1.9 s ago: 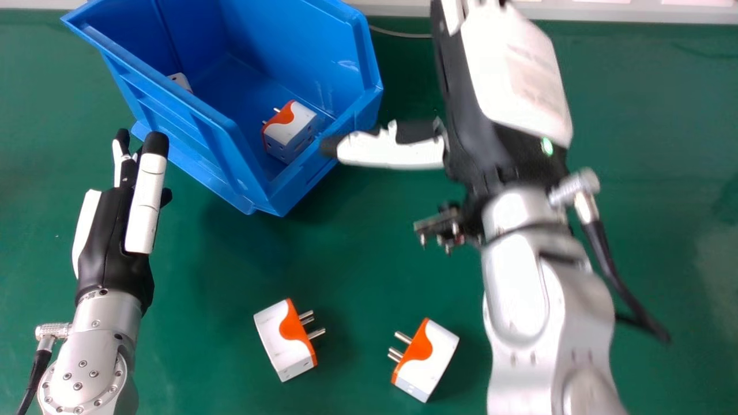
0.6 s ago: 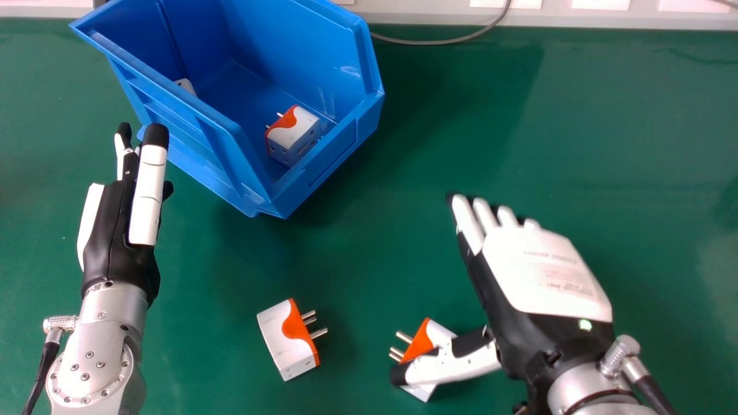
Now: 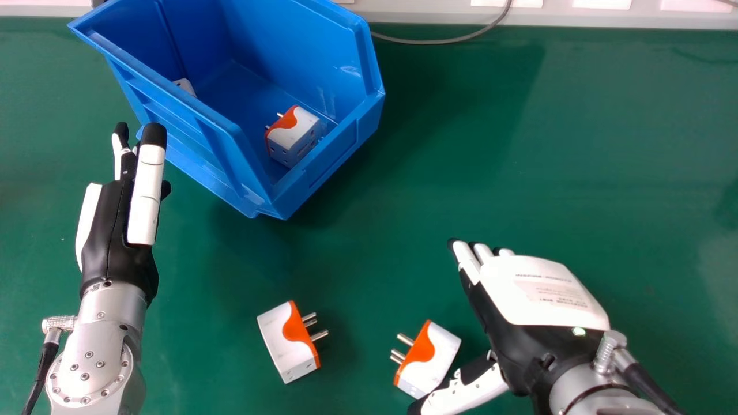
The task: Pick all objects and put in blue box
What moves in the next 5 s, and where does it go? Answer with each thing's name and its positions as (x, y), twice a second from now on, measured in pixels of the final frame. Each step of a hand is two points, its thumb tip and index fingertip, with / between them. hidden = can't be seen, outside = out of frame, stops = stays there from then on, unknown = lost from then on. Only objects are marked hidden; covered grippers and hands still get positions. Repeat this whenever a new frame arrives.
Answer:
right robot hand: (411, 410)/(453, 243) (428, 398)/(467, 224) (433, 404)/(464, 230) (439, 410)/(461, 237) (441, 414)/(457, 243) (434, 414)/(445, 247) (426, 414)/(433, 251) (419, 414)/(423, 255) (417, 414)/(423, 254) (416, 414)/(425, 251) (415, 414)/(426, 249)

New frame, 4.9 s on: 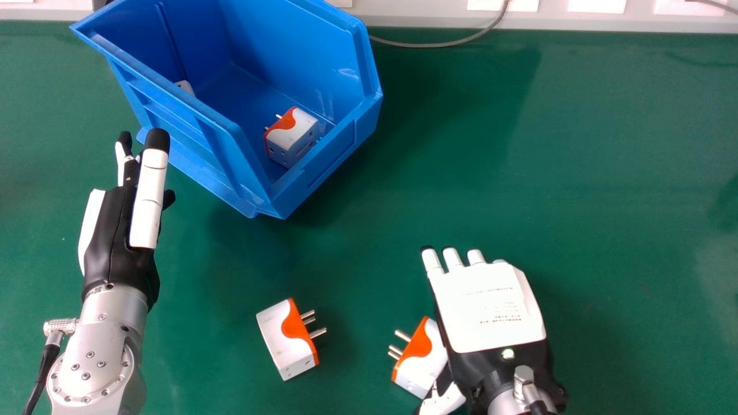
white and orange plug adapter: (423, 360) (423, 360) (415, 357) (415, 357) (415, 357) (415, 357) (413, 357) (409, 355) (405, 353) (401, 351) (395, 348)
right robot hand: (415, 414)/(427, 249) (414, 414)/(426, 250) (411, 414)/(419, 249) (411, 414)/(419, 248) (411, 414)/(419, 247) (411, 414)/(420, 248) (409, 414)/(418, 248) (405, 413)/(415, 248) (400, 411)/(411, 248) (383, 410)/(397, 249) (337, 410)/(357, 256)

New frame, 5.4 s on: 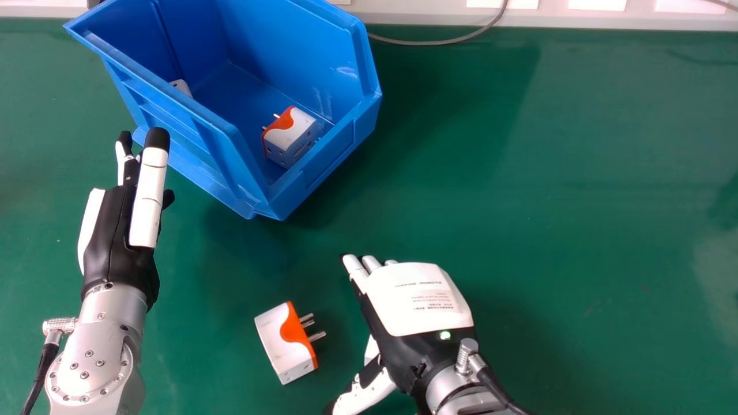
white and orange plug adapter: (395, 348) (395, 349) (401, 348) (402, 348) (397, 339) (376, 296) (348, 191) (319, 70) (286, 44) (267, 46) (264, 95)
right robot hand: (329, 413)/(347, 257) (333, 414)/(344, 261) (369, 389)/(364, 311) (377, 384)/(369, 325) (370, 378)/(364, 317) (337, 335)/(339, 263) (306, 231)/(311, 154) (274, 113)/(283, 30) (255, 87)/(252, 12) (248, 90)/(228, 20) (240, 106)/(205, 21)

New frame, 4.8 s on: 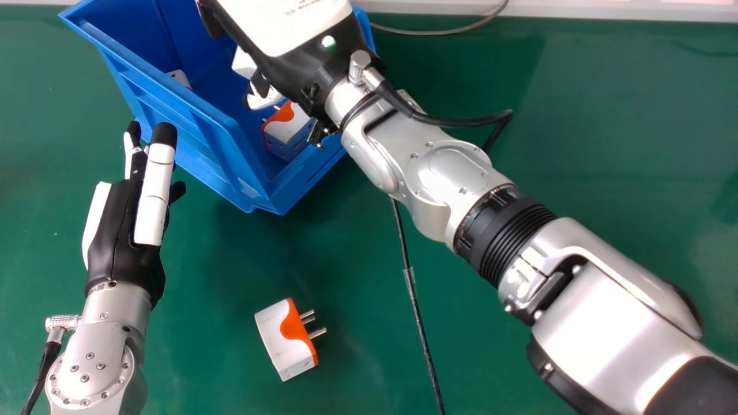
white and orange plug adapter: (261, 59) (270, 149) (242, 144) stops
white and orange plug adapter: (292, 135) (289, 118) (268, 110) stops
left robot hand: (180, 187)/(165, 128) (178, 187)/(164, 128) (174, 187)/(165, 128) (168, 190)/(163, 130) (169, 188)/(161, 128) (169, 186)/(160, 126) stops
right robot hand: (248, 103)/(216, 35) (228, 112)/(190, 0) (182, 91)/(179, 0) (216, 82)/(311, 0) (234, 193)/(287, 83) (253, 304)/(263, 165) (271, 414)/(239, 248) (275, 414)/(235, 267) (279, 414)/(232, 287) (283, 414)/(228, 307) (274, 414)/(236, 290)

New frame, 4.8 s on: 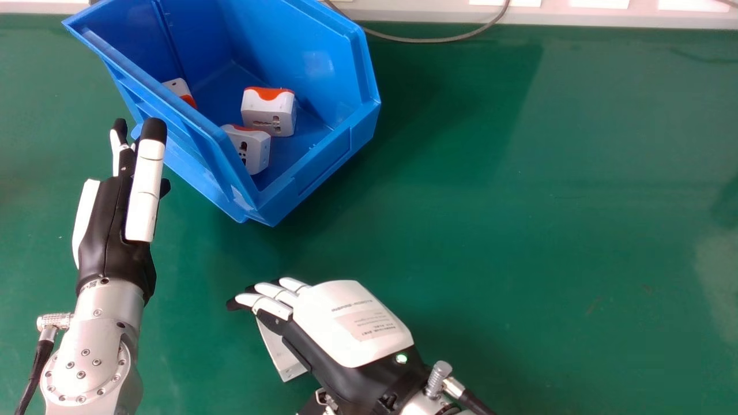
white and orange plug adapter: (289, 340) (289, 340) (293, 347) (286, 364) (285, 355) (319, 285) (366, 193) (329, 86) (286, 69) (287, 62) (309, 92)
right robot hand: (277, 414)/(228, 304) (271, 414)/(247, 270) (278, 402)/(263, 319) (270, 414)/(257, 336) (272, 404)/(258, 327) (290, 339)/(293, 252) (329, 241)/(346, 153) (294, 141)/(306, 45) (272, 123)/(261, 40) (278, 115)/(261, 36) (314, 142)/(283, 71)

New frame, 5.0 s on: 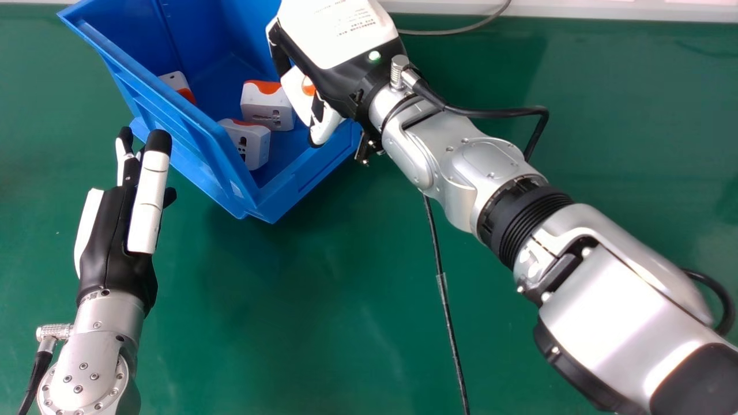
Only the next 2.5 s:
white and orange plug adapter: (309, 92) (302, 122) (298, 118) stops
white and orange plug adapter: (268, 110) (258, 91) (253, 92) stops
right robot hand: (314, 142)/(283, 71) (254, 143)/(234, 0) (231, 126)/(219, 0) (228, 96)/(271, 0) (370, 165)/(482, 0) (479, 193)/(590, 74)

